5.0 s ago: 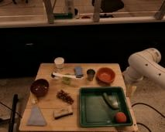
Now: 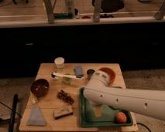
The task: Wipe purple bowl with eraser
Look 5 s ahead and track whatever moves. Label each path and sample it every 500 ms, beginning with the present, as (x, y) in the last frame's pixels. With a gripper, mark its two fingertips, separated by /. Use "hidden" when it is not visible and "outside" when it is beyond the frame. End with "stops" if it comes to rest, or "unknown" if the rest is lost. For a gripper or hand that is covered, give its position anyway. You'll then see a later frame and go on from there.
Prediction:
robot's right gripper: (98, 116)/(93, 95) (95, 117)/(90, 96) (92, 118)/(88, 97) (90, 119)/(85, 97) (88, 120)/(83, 98) (85, 120)/(81, 99) (83, 121)/(79, 99) (81, 122)/(77, 100) (78, 122)/(74, 100) (71, 122)/(65, 101) (69, 122)/(62, 102)

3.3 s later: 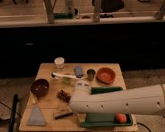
wooden eraser with black felt: (63, 113) (63, 113) (63, 113) (63, 113) (63, 113) (63, 112) (61, 110) (60, 108) (59, 106) (58, 104) (56, 102)
robot's right gripper: (82, 121)/(78, 100) (81, 122)/(77, 100) (74, 122)/(68, 101) (70, 122)/(63, 102) (68, 122)/(62, 103) (67, 122)/(62, 104) (64, 118)/(62, 110) (62, 112)/(61, 111) (59, 109)/(59, 108) (58, 107)/(58, 106) (55, 105)/(55, 104)

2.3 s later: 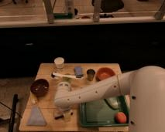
wooden eraser with black felt: (63, 113) (62, 111) (61, 109) (59, 107) (58, 105) (57, 103) (56, 101) (54, 99) (53, 97) (52, 95) (51, 92)
robot's right gripper: (67, 122)/(62, 104) (65, 120)/(62, 108) (63, 114)/(62, 112) (60, 110)/(60, 109) (58, 108)/(58, 107) (57, 105)/(56, 104) (55, 104)/(55, 103) (54, 100)/(53, 99) (53, 97)/(53, 96) (53, 95)/(52, 94) (51, 92)/(50, 91)

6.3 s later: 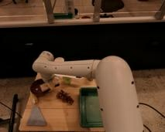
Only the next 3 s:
wooden eraser with black felt: (49, 85) (48, 83) (41, 81) (35, 82) (34, 88) (39, 87) (39, 79)
robot's right gripper: (49, 86)/(49, 85) (48, 85)/(48, 84) (42, 81)/(41, 81) (35, 81)/(35, 80) (34, 89)/(33, 89) (39, 87)/(38, 86) (39, 80)/(38, 80)

